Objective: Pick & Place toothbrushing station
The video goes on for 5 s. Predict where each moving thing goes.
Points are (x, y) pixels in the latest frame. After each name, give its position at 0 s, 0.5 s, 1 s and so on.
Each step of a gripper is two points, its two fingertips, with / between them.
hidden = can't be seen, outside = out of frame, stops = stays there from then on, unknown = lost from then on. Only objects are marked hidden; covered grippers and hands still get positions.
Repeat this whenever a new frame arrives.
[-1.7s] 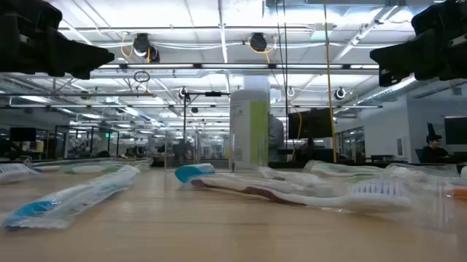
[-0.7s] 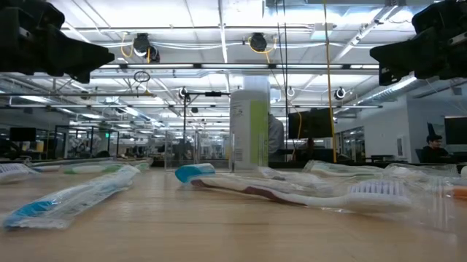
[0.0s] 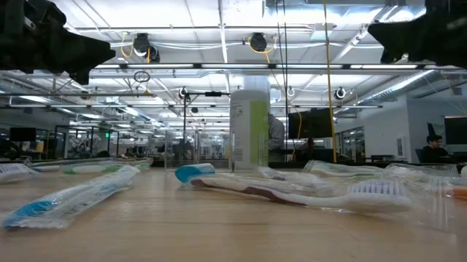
wrapped green and white toothbrush: (107, 167) (107, 167) (107, 167) (107, 167) (106, 167) (105, 167) (108, 160) (128, 120) (146, 72) (170, 45) (189, 67)
robot's left gripper: (117, 53)/(112, 46) (122, 56)/(122, 50) (134, 78)/(137, 72) (121, 141)/(128, 137) (119, 160)/(128, 158) (111, 174)/(120, 174) (114, 174)/(115, 174) (140, 141)/(141, 140) (158, 61)/(158, 60) (175, 40)/(175, 39) (202, 53)/(202, 53)
robot's right gripper: (368, 31)/(368, 31) (351, 33)/(350, 35) (340, 35)/(340, 39) (336, 45)/(337, 51) (336, 45)/(337, 51) (336, 45)/(337, 51) (336, 45)/(337, 51) (336, 45)/(337, 51) (336, 45)/(337, 51) (337, 39)/(338, 45) (336, 44)/(338, 49)

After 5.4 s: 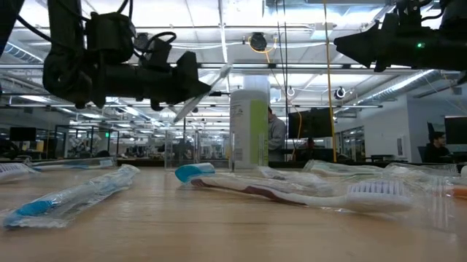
wrapped green and white toothbrush: (203, 92) (209, 112) (204, 116) (194, 129) stops
robot's left gripper: (210, 88)/(210, 88) (216, 105)/(216, 105) (210, 109)/(213, 108) (202, 108)/(206, 108) (194, 99)/(200, 99) (180, 70)/(193, 66) (167, 56)/(177, 51) (167, 68)/(175, 62) (168, 78)/(176, 73) (166, 83)/(174, 79) (165, 85)/(173, 81)
robot's right gripper: (335, 45)/(337, 50) (335, 46)/(337, 51) (335, 47)/(337, 52) (335, 47)/(337, 52) (334, 48)/(337, 53) (335, 48)/(336, 54) (335, 47)/(336, 54) (323, 40)/(322, 50) (309, 51)/(305, 68) (412, 104)/(411, 117) outside

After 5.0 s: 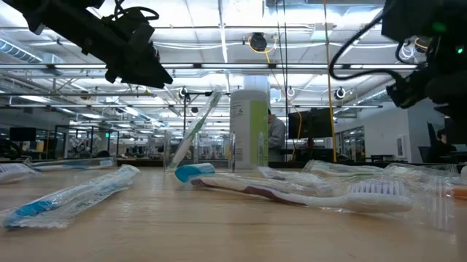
small blue mouthwash bottle: (466, 174) (466, 174) hidden hidden (433, 125) (315, 77) (241, 59) (233, 87) (224, 115) (220, 135) (221, 144)
robot's right gripper: outside outside outside outside (382, 110)/(384, 120) (274, 1)/(274, 9) (225, 53)/(228, 56) (218, 93)/(221, 95) (209, 110)/(214, 110) (215, 115)/(221, 116) (216, 122)/(223, 123)

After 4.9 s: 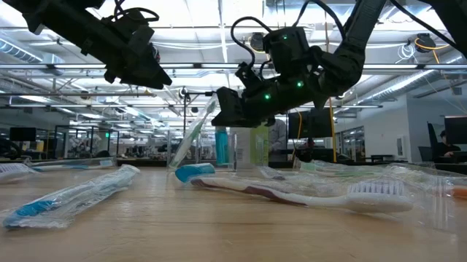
wrapped pale green toothbrush: (341, 170) (341, 170) (341, 170) (341, 170) (341, 170) (345, 170) (344, 170) (320, 130) (296, 90) (267, 41) (236, 44)
robot's left gripper: (164, 86)/(172, 82) (164, 86)/(172, 82) (164, 86)/(172, 82) (165, 87)/(172, 82) (165, 87)/(172, 82) (165, 87)/(172, 82) (165, 87)/(172, 82) (165, 87)/(172, 82) (165, 87)/(172, 82) (169, 81)/(176, 75) (172, 75)/(179, 69)
robot's right gripper: (216, 122)/(223, 123) (215, 123)/(225, 124) (220, 95)/(230, 95) (288, 124)/(294, 122) (310, 158)/(314, 157) (319, 171)/(324, 170) (323, 173)/(325, 172) (288, 139)/(288, 140) (263, 71)/(263, 72) (251, 14)/(251, 14) (226, 24)/(227, 24)

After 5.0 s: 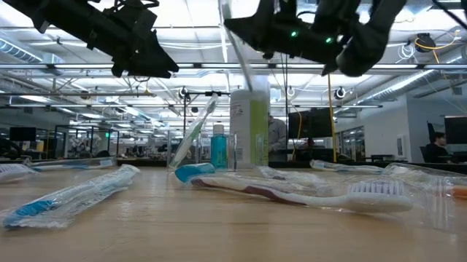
wrapped pale green toothbrush: (236, 44) (233, 93) (241, 107) (242, 122) (241, 135) stops
wrapped blue and white toothbrush: (72, 164) (72, 164) (72, 164) (72, 164) (72, 164) (72, 164) (72, 164) (72, 164) (72, 164) (72, 164) (89, 153)
robot's left gripper: (172, 75)/(179, 69) (172, 75)/(179, 69) (172, 75)/(179, 69) (172, 75)/(179, 69) (170, 79)/(177, 73) (160, 95)/(167, 91) (120, 127)/(131, 127) (100, 140)/(113, 141) (91, 158)/(104, 158) (81, 169)/(95, 169) (87, 169)/(91, 169)
robot's right gripper: (226, 24)/(227, 24) (221, 65)/(221, 65) (230, 84)/(231, 84) (228, 99)/(231, 100) (228, 91)/(237, 94) (256, 97)/(261, 99) (266, 101)/(270, 103) (263, 97)/(267, 99) (262, 94)/(266, 97) stops

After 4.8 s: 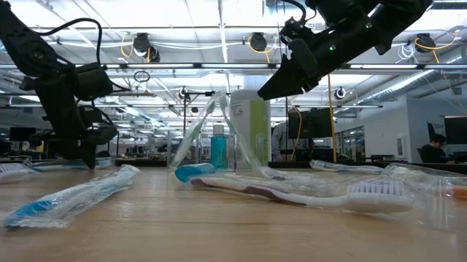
wrapped blue and white toothbrush: (72, 164) (114, 135) (155, 106) (174, 106) (192, 105) (205, 107) (200, 116) (194, 126) (192, 130) stops
robot's left gripper: (84, 169)/(93, 168) (97, 166)/(97, 166) (169, 94)/(169, 94) (174, 54)/(174, 54) (213, 59)/(213, 59) (213, 92)/(213, 92) (208, 105)/(208, 105) (198, 111)/(202, 111) (190, 111)/(200, 112) (188, 89)/(200, 89) (180, 48)/(191, 46)
robot's right gripper: (261, 93)/(265, 96) (261, 93)/(265, 96) (261, 93)/(265, 96) (259, 90)/(263, 94) (256, 84)/(260, 88) (258, 88)/(262, 91) stops

